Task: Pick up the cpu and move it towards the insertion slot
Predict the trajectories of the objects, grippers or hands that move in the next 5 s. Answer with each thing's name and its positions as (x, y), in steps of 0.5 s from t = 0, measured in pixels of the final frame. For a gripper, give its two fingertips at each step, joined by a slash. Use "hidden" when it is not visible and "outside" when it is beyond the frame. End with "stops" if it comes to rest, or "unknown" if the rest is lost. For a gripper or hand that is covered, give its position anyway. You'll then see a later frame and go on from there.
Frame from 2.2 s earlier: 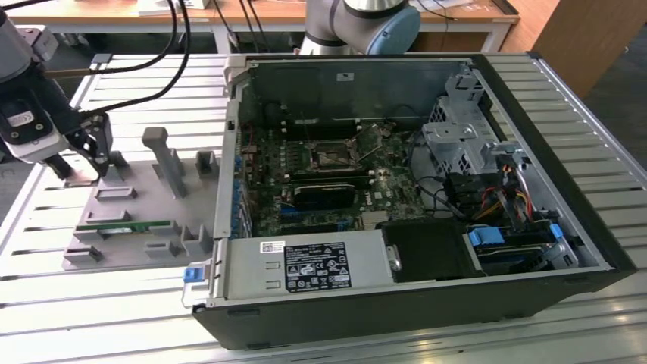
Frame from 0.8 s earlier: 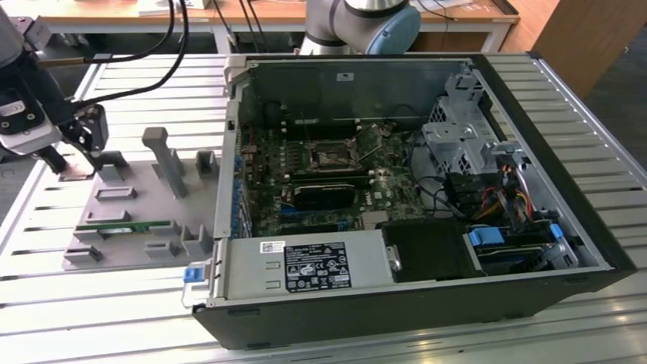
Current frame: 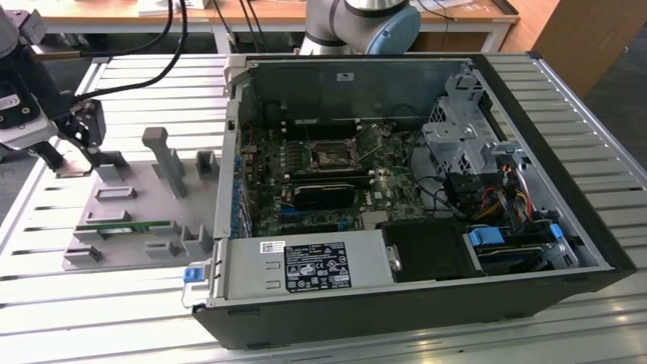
square silver CPU: (72, 166) (70, 163) (68, 161) (66, 158) (64, 154) (61, 150) (58, 145) (55, 142) (52, 137) (48, 132) (45, 127)
gripper: (57, 166)/(96, 162) (54, 164)/(94, 159) (52, 161)/(92, 157) (49, 159)/(90, 154) (45, 155)/(87, 150) (42, 151)/(84, 146) (38, 146)/(81, 141) (35, 143)/(79, 138) (31, 139)/(76, 134) (26, 133)/(72, 129) (22, 128)/(70, 124)

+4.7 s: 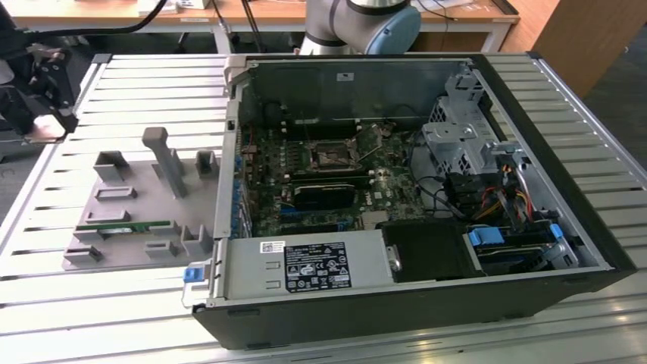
square silver CPU: (47, 129) (42, 125) (37, 118) (30, 112) (28, 108) (33, 106) (39, 105) (50, 104) (57, 104) (62, 103) (68, 102)
gripper: (24, 131)/(71, 127) (20, 126)/(68, 122) (13, 120)/(63, 116) (7, 113)/(57, 109) (5, 109)/(56, 105) (11, 107)/(61, 103) (18, 106)/(66, 102) (28, 105)/(75, 102) (35, 105)/(82, 101) (40, 104)/(87, 100) (47, 104)/(94, 100)

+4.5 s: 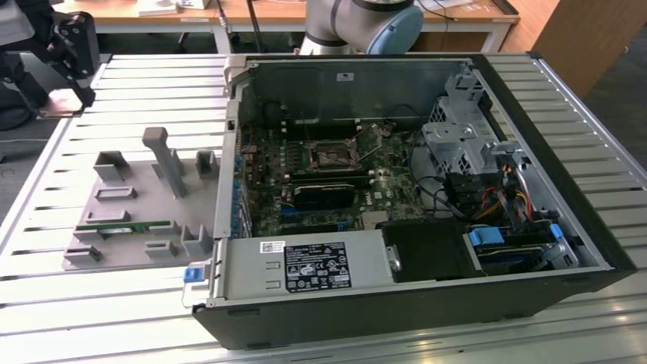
square silver CPU: (62, 103) (68, 102) (75, 102) (82, 101) (88, 101) (95, 100) (101, 100) (106, 100) (111, 99) (116, 99) (120, 98)
gripper: (40, 104)/(87, 100) (47, 104)/(94, 100) (53, 103)/(100, 99) (59, 102)/(107, 99) (66, 102)/(113, 99) (72, 101)/(119, 98) (79, 101)/(125, 98) (84, 101)/(130, 98) (89, 101)/(135, 97) (94, 100)/(139, 97) (99, 100)/(144, 96)

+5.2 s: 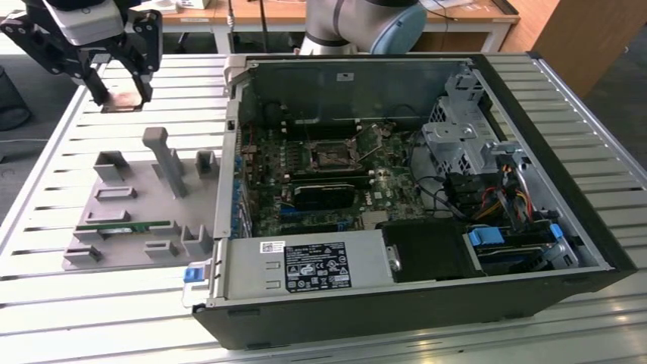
square silver CPU: (122, 98) (126, 98) (129, 98) (132, 97) (135, 97) (141, 96) (145, 96) (149, 96) (152, 96) (156, 96) (159, 96)
gripper: (101, 100)/(146, 96) (104, 100)/(149, 96) (108, 100)/(152, 96) (111, 99)/(155, 95) (114, 99)/(159, 95) (119, 98)/(163, 95) (124, 98)/(167, 95) (127, 98)/(171, 95) (131, 98)/(174, 95) (134, 98)/(178, 95) (138, 98)/(181, 95)

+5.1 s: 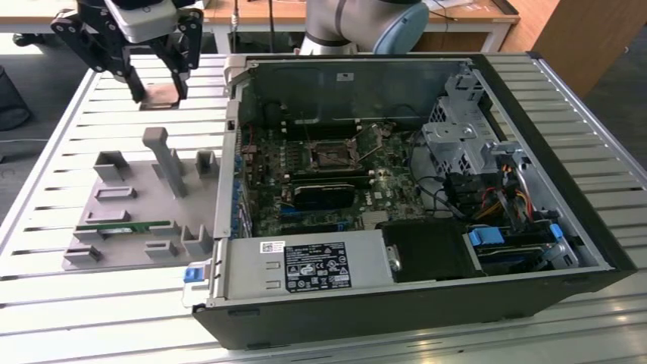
square silver CPU: (160, 96) (163, 96) (166, 95) (169, 95) (171, 95) (174, 95) (176, 95) (179, 95) (181, 95) (184, 95) (188, 95)
gripper: (139, 98)/(182, 95) (141, 98)/(185, 95) (144, 97)/(188, 94) (147, 97)/(191, 94) (150, 97)/(194, 94) (153, 97)/(196, 94) (155, 97)/(198, 94) (157, 97)/(201, 94) (160, 97)/(204, 94) (163, 97)/(207, 94) (167, 97)/(210, 94)

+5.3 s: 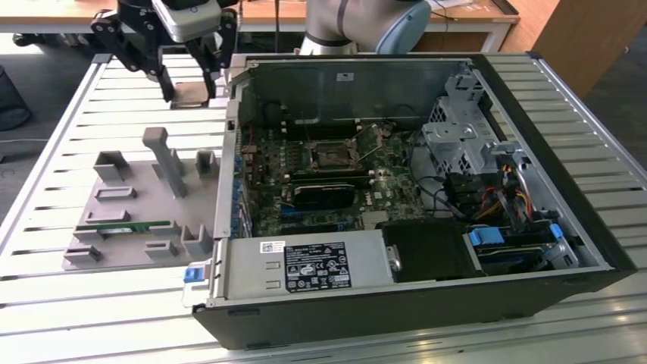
square silver CPU: (190, 94) (193, 94) (197, 94) (200, 94) (204, 93) (209, 91) (217, 88) (224, 84) (231, 80) (244, 80) (255, 79)
gripper: (169, 97)/(211, 94) (172, 96)/(215, 93) (175, 96)/(219, 93) (180, 96)/(223, 93) (184, 95)/(227, 92) (189, 94)/(232, 91) (196, 90)/(239, 87) (204, 86)/(245, 83) (211, 83)/(252, 80) (223, 82)/(264, 79) (236, 81)/(276, 79)

